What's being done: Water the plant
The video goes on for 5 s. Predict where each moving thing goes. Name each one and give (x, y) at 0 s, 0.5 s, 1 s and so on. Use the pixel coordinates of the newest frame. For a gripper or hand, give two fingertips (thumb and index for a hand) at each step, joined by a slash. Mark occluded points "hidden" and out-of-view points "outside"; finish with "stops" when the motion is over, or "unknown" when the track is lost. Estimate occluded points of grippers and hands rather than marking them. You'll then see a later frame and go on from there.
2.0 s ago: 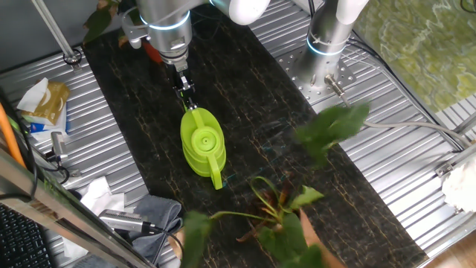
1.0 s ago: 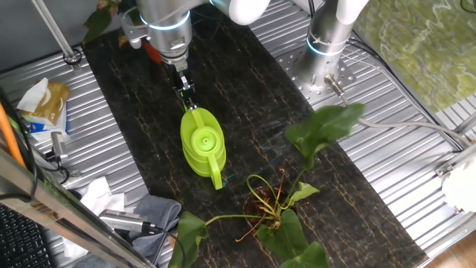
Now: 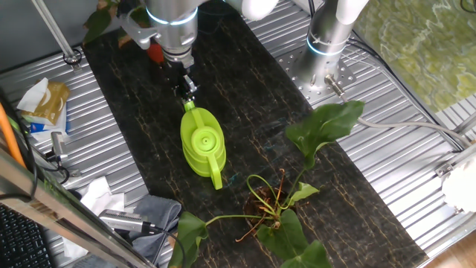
gripper: (187, 103)/(177, 93) (180, 101)/(175, 97) (180, 101)/(174, 97) (180, 103)/(174, 101) (182, 107)/(175, 105) (184, 106)/(177, 104) stops

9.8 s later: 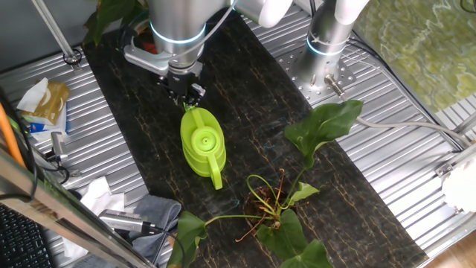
leafy potted plant: (269, 205) (269, 205) (269, 205) (269, 205) (269, 205) (298, 222) hidden hidden hidden hidden hidden
human hand: outside outside outside outside (257, 235)/(296, 201) (286, 250)/(321, 217) outside outside outside outside outside
gripper: (186, 105)/(179, 103) (186, 105)/(179, 103) (186, 105)/(180, 102) (186, 105)/(179, 103) (186, 105)/(180, 103) (185, 106)/(178, 104) (184, 110)/(178, 107) (188, 113)/(175, 109) (189, 113)/(174, 111) stops

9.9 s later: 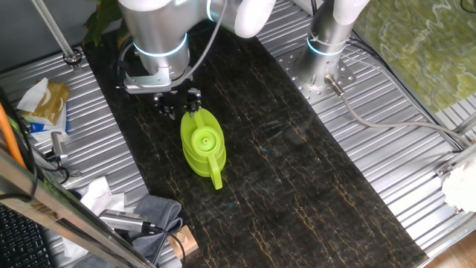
gripper: (189, 115)/(175, 116) (189, 114)/(175, 115) (189, 115)/(175, 116) (187, 115)/(178, 116) (189, 115)/(175, 116) (192, 120)/(178, 121) (207, 123)/(187, 126) (210, 123)/(191, 127) (207, 123)/(191, 127) stops

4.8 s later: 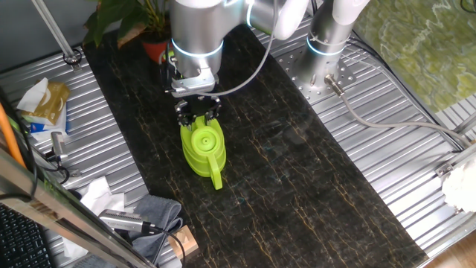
green watering can: (203, 143) (203, 145) (202, 146) (203, 148) (203, 149) (203, 149) (204, 149) (205, 148) (207, 147) (209, 146) (216, 157)
gripper: (204, 124)/(191, 128) (206, 127)/(192, 131) (203, 128)/(195, 130) (202, 129)/(196, 130) (203, 129)/(196, 130) (203, 129)/(197, 130) (203, 128)/(197, 130) (204, 127)/(198, 128) (206, 124)/(200, 126) (210, 125)/(204, 127) (217, 135)/(210, 136)

